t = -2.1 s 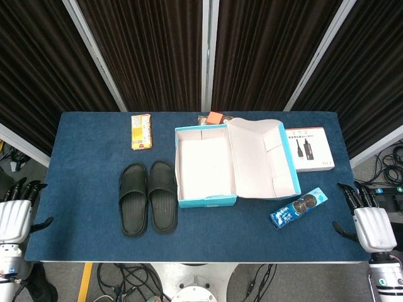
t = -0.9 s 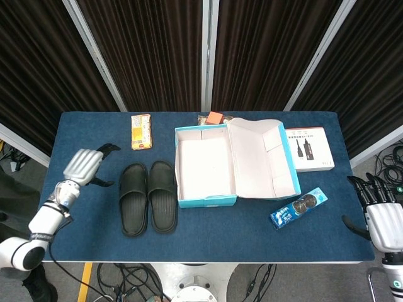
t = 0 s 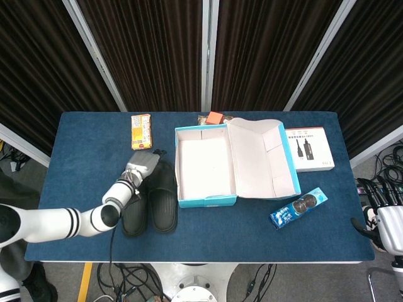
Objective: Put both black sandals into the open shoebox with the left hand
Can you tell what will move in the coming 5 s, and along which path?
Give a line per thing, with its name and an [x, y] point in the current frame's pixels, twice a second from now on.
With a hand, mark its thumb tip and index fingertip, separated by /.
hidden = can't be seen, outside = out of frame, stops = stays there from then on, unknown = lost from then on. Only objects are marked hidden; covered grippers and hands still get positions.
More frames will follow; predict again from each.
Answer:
black sandal: [162, 196] [162, 196] [162, 196] [164, 193] [156, 183] [153, 167] [176, 152] [206, 152] [218, 156] [218, 159] [218, 164]
left robot hand: [151, 182]/[166, 152] [150, 188]/[164, 159] [154, 192]/[162, 163] [156, 191]/[158, 166] [146, 182]/[149, 157] [140, 167]/[142, 141] [160, 152]/[159, 126] [189, 151]/[187, 125] [200, 155]/[201, 131] [203, 158]/[202, 135] [204, 164]/[203, 140]

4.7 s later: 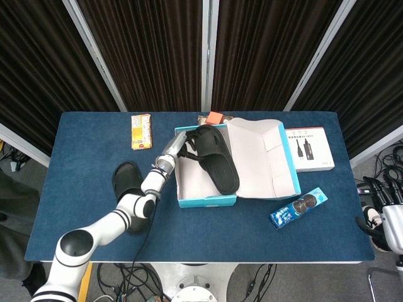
black sandal: [217, 159] [220, 167] [217, 168] [215, 169] stops
black sandal: [132, 197] [132, 197] [132, 197] [132, 197] [132, 197] [132, 197] [132, 197] [132, 197] [132, 197] [133, 192] [140, 162]
left robot hand: [202, 159]/[200, 135] [205, 167]/[205, 143] [204, 171]/[204, 142] [203, 173]/[205, 139] [193, 167]/[198, 127] [151, 170]/[156, 130] [122, 186]/[130, 152] [122, 192]/[132, 164] [123, 191]/[133, 167] [123, 185]/[128, 163] [128, 159]/[126, 131]

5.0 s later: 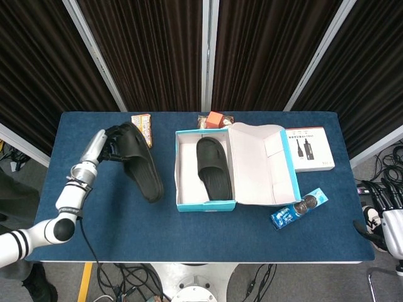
black sandal: [214, 170] [214, 170] [214, 170] [214, 170] [213, 171] [210, 171] [207, 169] stops
black sandal: [140, 162] [174, 162] [201, 162] [201, 164] [197, 165] [194, 165] [190, 163] [189, 163] [189, 163] [187, 164] [183, 164]
open turquoise shoebox: [236, 167] [236, 167] [236, 167] [235, 167] [233, 167] [230, 166] [227, 165] stops
left robot hand: [128, 159]/[126, 131] [162, 157]/[162, 129] [190, 156]/[192, 129] [191, 159]/[192, 134] [188, 162]/[189, 133] [185, 165]/[188, 127] [177, 160]/[178, 119] [176, 168]/[182, 128] [183, 173]/[193, 140] [184, 176]/[196, 148] [177, 176]/[187, 151]

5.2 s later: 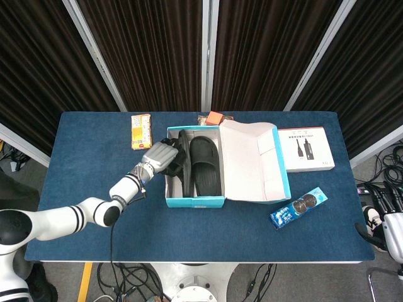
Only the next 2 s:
left robot hand: [176, 176]/[185, 153] [175, 173]/[182, 151] [134, 184]/[135, 159] [93, 196]/[88, 168] [68, 203]/[60, 173]
right robot hand: [355, 224]/[363, 184] [355, 224]/[363, 184] [351, 225]/[358, 185] [346, 225]/[354, 187] [343, 226]/[351, 187]

